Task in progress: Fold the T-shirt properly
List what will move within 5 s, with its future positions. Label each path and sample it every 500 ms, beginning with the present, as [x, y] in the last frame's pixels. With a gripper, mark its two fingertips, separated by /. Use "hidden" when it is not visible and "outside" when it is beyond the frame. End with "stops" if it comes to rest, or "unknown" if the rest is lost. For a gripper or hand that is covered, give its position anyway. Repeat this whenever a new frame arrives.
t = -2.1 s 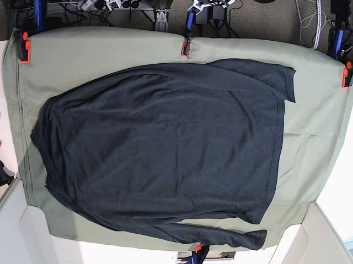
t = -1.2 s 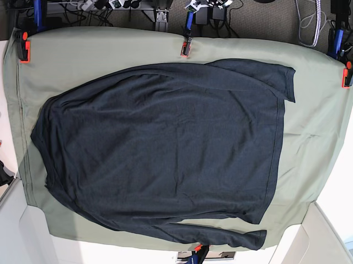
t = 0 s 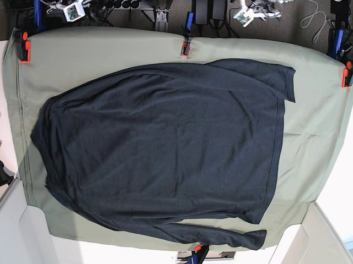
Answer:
robot's left gripper: [238, 11]/outside [262, 39]/[249, 27] [282, 80]/[264, 68] [293, 92]/[271, 82] [281, 84]/[263, 77] [273, 82]/[256, 75] [273, 82]/[256, 75] [271, 82]/[256, 74] [262, 74]/[261, 73] [254, 58]/[252, 58] [258, 61]/[250, 55]
robot's right gripper: [90, 20]/[87, 22] [63, 75]/[57, 76] [56, 90]/[43, 84] [52, 89]/[39, 83] [49, 89]/[35, 82] [48, 102]/[35, 93] [51, 111]/[37, 103] [50, 111]/[39, 105] [52, 109]/[52, 109] [41, 103]/[32, 97] [54, 115]/[41, 108]

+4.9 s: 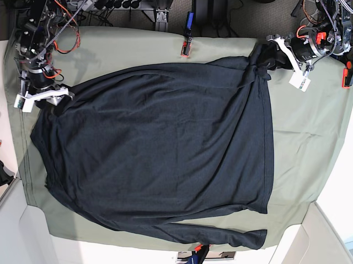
robot's left gripper: [258, 60]/[251, 55] [262, 60]/[254, 55] [265, 58]/[259, 54] [259, 52]/[258, 51] [267, 64]/[266, 64] [267, 64]/[266, 64] [267, 65]/[266, 65] [267, 65]/[266, 65] [267, 66]/[266, 65] [266, 66]/[266, 65] [268, 81]/[267, 80]
robot's right gripper: [50, 115]/[37, 107] [52, 115]/[42, 110] [40, 113]/[40, 112] [33, 112]/[33, 111] [24, 113]/[23, 112] [18, 119]/[6, 111] [39, 109]/[26, 103] [30, 108]/[18, 101] [36, 106]/[26, 101] [23, 102]/[23, 102] [14, 117]/[13, 116]

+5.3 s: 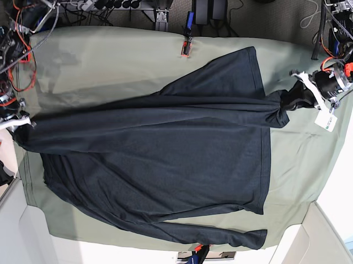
dark navy long-sleeved T-shirt: [164, 153] [166, 155] [166, 155] [166, 155] [166, 155] [166, 155] [163, 160] [161, 167] [161, 172] stops
robot's left gripper: [277, 104]/[277, 104] [272, 113]/[269, 111] [270, 95]/[261, 87] [267, 62]/[257, 55] [257, 62]/[246, 57] [237, 56]/[230, 51] [257, 66]/[256, 65] [273, 92]/[272, 92] [276, 117]/[275, 116] [269, 137]/[268, 136] [275, 132]/[270, 131]
robot's right gripper: [15, 140]/[14, 140] [34, 150]/[34, 150] [37, 144]/[36, 144] [38, 145]/[37, 144] [38, 145]/[37, 144] [38, 145]/[37, 144] [36, 145]/[36, 144] [27, 157]/[27, 156] [35, 163]/[34, 163] [40, 166]/[39, 166] [41, 169]/[40, 168]

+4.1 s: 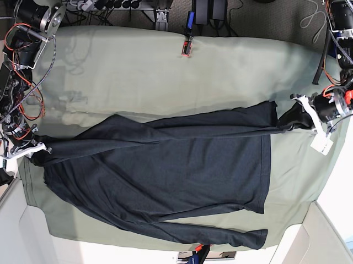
dark navy long-sleeved T-shirt: [162, 173] [162, 173] [163, 174] [163, 175] [163, 175] [163, 175] [163, 175] [163, 176] [163, 177] [165, 177] [171, 173]
robot's left gripper: [275, 124]/[274, 123] [269, 139]/[269, 139] [275, 132]/[266, 129] [264, 125]/[258, 122] [278, 103]/[273, 101] [262, 101]/[256, 101] [264, 115]/[256, 115] [269, 122]/[261, 123] [267, 132]/[259, 134] [265, 134]/[264, 134] [306, 135]/[306, 135]
robot's right gripper: [34, 164]/[34, 163] [39, 169]/[39, 169] [45, 173]/[36, 167] [50, 179]/[40, 172] [34, 151]/[24, 143] [35, 146]/[27, 137] [40, 153]/[31, 145] [53, 154]/[44, 146] [53, 155]/[44, 147] [57, 154]/[56, 154] [42, 157]/[41, 156]

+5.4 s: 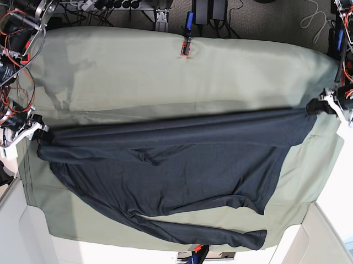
dark navy long-sleeved T-shirt: [176, 164] [176, 137] [169, 128] [167, 124] stops
robot's left gripper: [306, 109]/[305, 109] [315, 77]/[314, 77] [310, 70]/[310, 70] [314, 74]/[308, 74] [319, 108]/[314, 107] [293, 141]/[281, 136] [290, 170]/[278, 171] [278, 164]/[266, 166] [273, 167]/[261, 169] [271, 180]/[270, 180] [279, 180]/[278, 180]
robot's right gripper: [44, 143]/[43, 142] [39, 99]/[38, 99] [37, 74]/[36, 74] [38, 83]/[29, 80] [15, 118]/[6, 114] [42, 163]/[32, 159] [57, 148]/[47, 145] [57, 147]/[47, 144] [57, 148]/[48, 145] [52, 146]/[52, 146] [48, 145]/[48, 145]

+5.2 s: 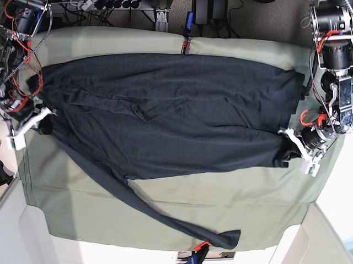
dark navy long-sleeved T-shirt: [167, 123] [164, 112] [161, 106] [161, 105] [161, 105] [161, 105] [161, 105] [161, 105] [163, 103] stops
robot's left gripper: [278, 159]/[277, 159] [296, 138]/[294, 138] [296, 114]/[295, 113] [297, 109]/[289, 105] [292, 97]/[279, 91] [291, 95]/[278, 88] [303, 110]/[287, 101] [314, 121]/[297, 113] [315, 124]/[298, 115] [315, 125]/[297, 116] [312, 120]/[295, 111]
robot's right gripper: [43, 136]/[43, 135] [29, 117]/[29, 117] [32, 104]/[32, 104] [38, 112]/[28, 109] [61, 165]/[50, 162] [120, 173]/[103, 175] [108, 174]/[99, 175] [111, 181]/[110, 181] [134, 140]/[133, 141] [145, 137]/[125, 145] [159, 178]/[140, 181]

